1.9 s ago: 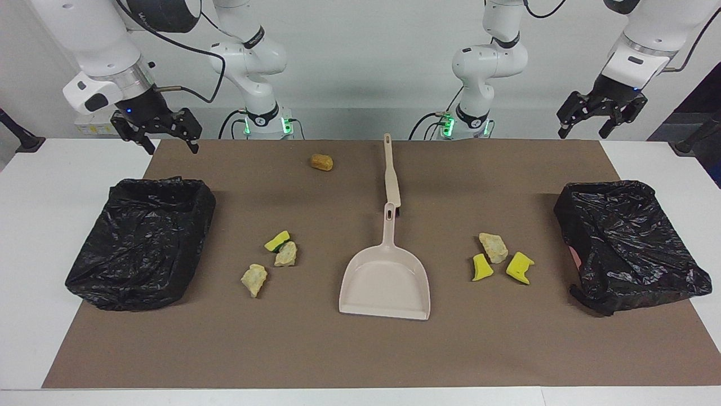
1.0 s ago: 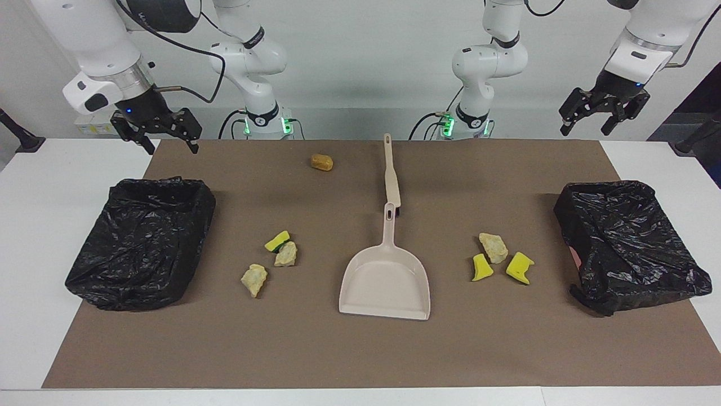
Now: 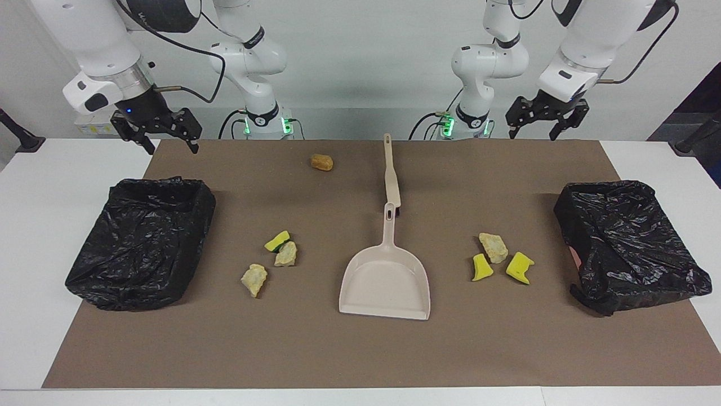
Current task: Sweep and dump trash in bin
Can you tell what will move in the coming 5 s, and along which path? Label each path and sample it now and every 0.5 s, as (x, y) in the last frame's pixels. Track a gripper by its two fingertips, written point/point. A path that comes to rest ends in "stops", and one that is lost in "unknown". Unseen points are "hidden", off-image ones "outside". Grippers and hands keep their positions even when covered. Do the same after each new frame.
beige hand brush: (392, 177) (392, 177) (392, 177) (392, 177) (392, 177) (388, 179) (406, 181) (446, 186) (498, 198) (552, 223) (544, 236)
robot's left gripper: (512, 137)/(550, 138) (452, 147)/(487, 148) (407, 151)/(439, 152) (381, 153)/(409, 157) (375, 154)/(401, 158) (378, 157)/(398, 159) (387, 161)/(394, 162) (424, 162)/(432, 162) (487, 170)/(496, 169) (538, 199)/(547, 198) (531, 211)/(539, 211)
robot's right gripper: (154, 152)/(194, 151) (154, 152)/(194, 151) (154, 152)/(194, 151) (152, 152)/(193, 151) (167, 168)/(207, 166) (184, 191)/(225, 188) (223, 200)/(263, 198) (279, 224)/(317, 222) (333, 236)/(368, 237) (371, 238)/(398, 240) (381, 230)/(399, 231)

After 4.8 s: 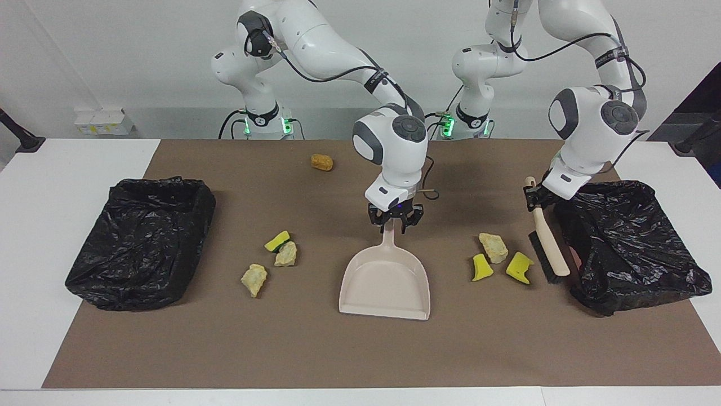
beige dustpan: (385, 274) (389, 273) (390, 270) (381, 264) (372, 254) (374, 251) (380, 253) (389, 252) (397, 250) (386, 244) (380, 240)
beige hand brush: (546, 233) (539, 241) (529, 243) (513, 238) (518, 237) (513, 238) (476, 234) (432, 228) (429, 224) (471, 210) (478, 204)
yellow sponge piece: (482, 267) (482, 267) (482, 267) (479, 267) (477, 265) (473, 265) (444, 265) (406, 265) (390, 263) (378, 257) (373, 252)
notched yellow sponge piece: (519, 267) (519, 267) (515, 266) (501, 260) (494, 260) (492, 262) (461, 259) (420, 254) (412, 250) (417, 245) (409, 241)
pale tan foam chunk: (493, 247) (493, 247) (492, 247) (481, 242) (476, 238) (477, 238) (459, 231) (435, 222) (449, 227) (464, 230) (462, 230)
robot's left gripper: (531, 209)/(540, 209) (526, 219)/(535, 219) (517, 219)/(525, 219) (495, 213)/(503, 212) (504, 212)/(512, 211) (500, 214)/(508, 213) (467, 214)/(475, 213) (416, 202)/(424, 202) (414, 197)/(422, 196) (454, 186)/(461, 184) (467, 180)/(473, 178)
robot's right gripper: (382, 232)/(402, 232) (378, 231)/(389, 232) (374, 225)/(384, 224) (339, 231)/(347, 225) (327, 239)/(330, 230) (334, 248)/(335, 239) (340, 249)/(339, 240) (346, 255)/(346, 246) (354, 255)/(353, 246) (340, 247)/(339, 238) (337, 244)/(336, 235)

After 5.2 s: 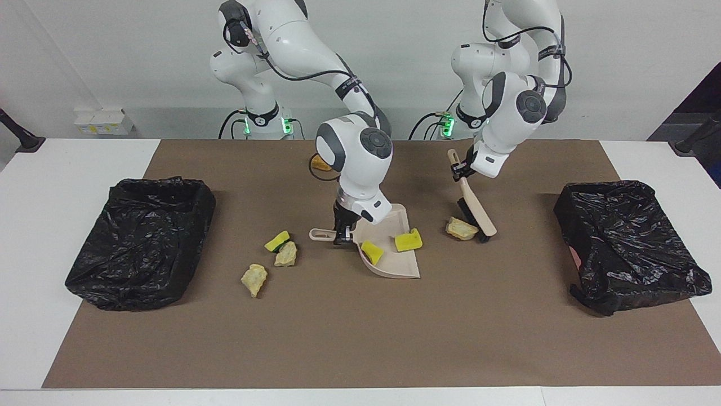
beige dustpan: (380, 239) (387, 247) (387, 249) (377, 249) (338, 238) (255, 223) (156, 217) (98, 221) (85, 220) (78, 215) (67, 211)
beige hand brush: (473, 201) (439, 209) (429, 212) (442, 210) (447, 192) (410, 184) (400, 185) stops
yellow sponge piece: (373, 251) (380, 259) (380, 260) (370, 260) (332, 251) (248, 237) (145, 229) (87, 229) (83, 229) (88, 224) (92, 219)
notched yellow sponge piece: (408, 240) (413, 252) (403, 264) (394, 265) (358, 256) (275, 240) (172, 235) (114, 239) (107, 240) stops
pale tan foam chunk: (461, 229) (418, 231) (383, 239) (378, 236) (344, 224) (265, 207) (171, 200) (122, 204) (138, 214) (149, 215) (146, 213)
robot's left gripper: (455, 181)/(462, 179) (423, 187)/(430, 187) (411, 190)/(418, 190) (434, 188)/(442, 187) (433, 165)/(441, 164) (397, 161)/(405, 160) (384, 162)/(392, 161) (386, 164)/(393, 163) (387, 167)/(399, 166) (401, 182)/(429, 178) (452, 196)/(482, 194)
robot's right gripper: (337, 244)/(336, 235) (344, 250)/(344, 241) (344, 250)/(344, 242) (338, 251)/(338, 243) (291, 239)/(292, 229) (202, 226)/(204, 215) (90, 210)/(96, 199) (24, 203)/(31, 193) (17, 194)/(25, 183) (11, 181)/(19, 170) (5, 176)/(12, 164)

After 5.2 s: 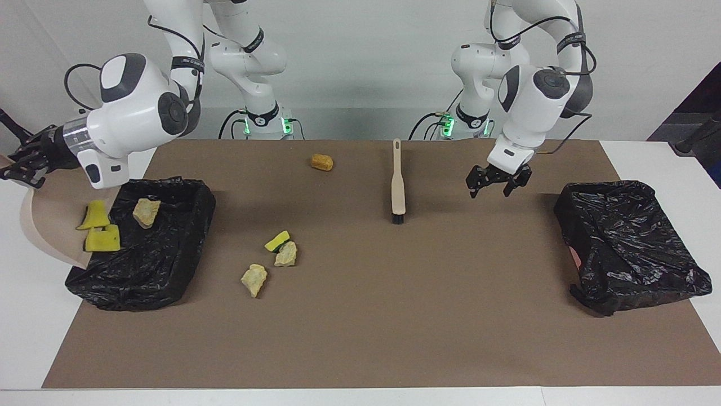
beige dustpan: (62, 210) (61, 210) (61, 208) (72, 211) (127, 221) (181, 228) (218, 232) (250, 242) (291, 244) (335, 246) (357, 266)
yellow sponge piece: (94, 217) (104, 219) (119, 235) (121, 238) hidden (121, 238) stops
notched yellow sponge piece: (103, 238) (109, 265) stops
robot's left gripper: (474, 196)/(505, 195) (520, 179)/(554, 176) (537, 152)/(573, 149) (545, 144)/(583, 142) (548, 141)/(586, 140) stops
robot's right gripper: outside/(7, 163) (5, 177)/(11, 165) (4, 174)/(7, 161) (13, 179)/(17, 167) (66, 199)/(70, 188) (125, 213)/(130, 203) (168, 218)/(173, 209) (204, 213)/(214, 206) (251, 202)/(262, 197) (309, 200)/(320, 197) (340, 216)/(351, 215)

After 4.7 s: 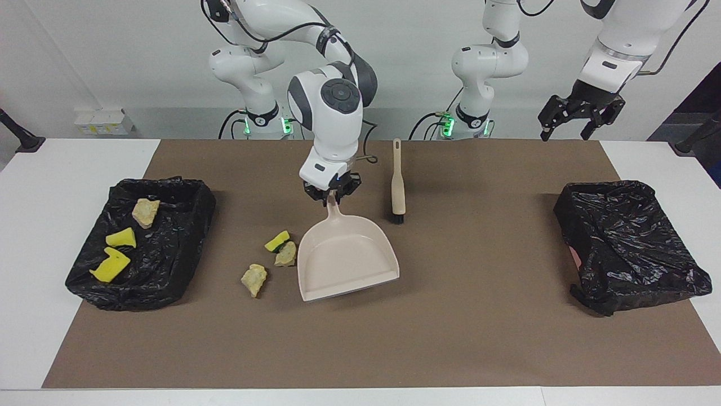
beige dustpan: (345, 250) (364, 275) (376, 285) stops
beige hand brush: (398, 184) (398, 184) (398, 184) (398, 184) (398, 184) (398, 184) (398, 184) (397, 184) (390, 179) (363, 167) (316, 168)
robot's left gripper: (547, 138)/(584, 137) (547, 138)/(584, 137) (547, 138)/(584, 137) (547, 138)/(584, 137) (546, 138)/(584, 137) (537, 142)/(576, 142) (482, 192)/(522, 196) (400, 231)/(436, 236) (373, 243)/(407, 248) (361, 245)/(392, 249) (370, 245)/(388, 247)
robot's right gripper: (325, 205)/(336, 203) (352, 229)/(363, 229) (365, 241)/(377, 241) (360, 241)/(392, 239) (370, 218)/(402, 217) (381, 177)/(410, 179) (380, 165)/(407, 165) (384, 163)/(401, 163) (388, 162)/(395, 162) (368, 141)/(375, 143) (319, 138)/(327, 140)

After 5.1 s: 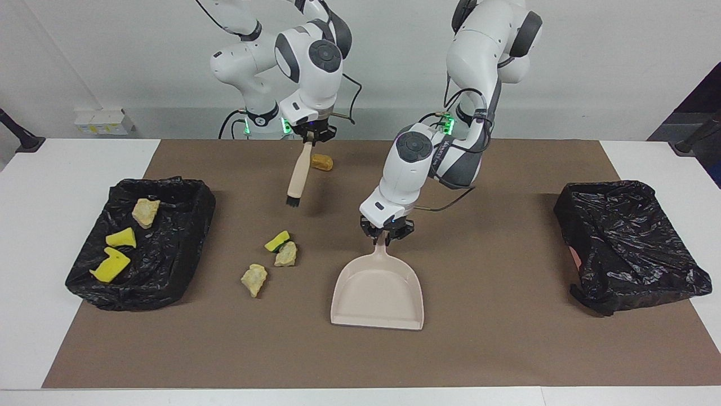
beige dustpan: (377, 284) (401, 285) (415, 274) (420, 255) (420, 253) (420, 253) (418, 251) (415, 244) (412, 239) (405, 231) (403, 233)
beige hand brush: (301, 169) (245, 219) (223, 248) (240, 264) (280, 258) (290, 252) (275, 245) (285, 234) (299, 235) (337, 232) (368, 219)
yellow and green sponge piece: (277, 240) (277, 240) (277, 240) (279, 239) (292, 234) (303, 230) (300, 231) (300, 231) (310, 234) (345, 232) (379, 220)
pale tan foam chunk: (286, 255) (286, 255) (286, 255) (289, 253) (306, 243) (316, 238) (313, 238) (313, 238) (324, 239) (357, 239) (384, 237)
pale tan foam chunk: (255, 279) (255, 279) (255, 279) (261, 277) (297, 268) (311, 265) (309, 265) (309, 265) (316, 266) (350, 263) (383, 262)
robot's left gripper: (375, 243)/(387, 244) (408, 241)/(418, 244) (442, 232)/(450, 239) (453, 224)/(459, 232) (446, 209)/(466, 231) (446, 210)/(463, 229) (451, 221)/(458, 229) (457, 224)/(461, 232) (454, 221)/(458, 230) (442, 207)/(447, 215) (440, 209)/(445, 217)
robot's right gripper: (305, 142)/(313, 145) (247, 189)/(256, 190) (210, 225)/(220, 224) (232, 237)/(241, 236) (273, 230)/(282, 229) (290, 224)/(299, 224) (271, 213)/(279, 213) (279, 200)/(287, 200) (295, 204)/(303, 203) (329, 204)/(337, 204) (360, 193)/(367, 191)

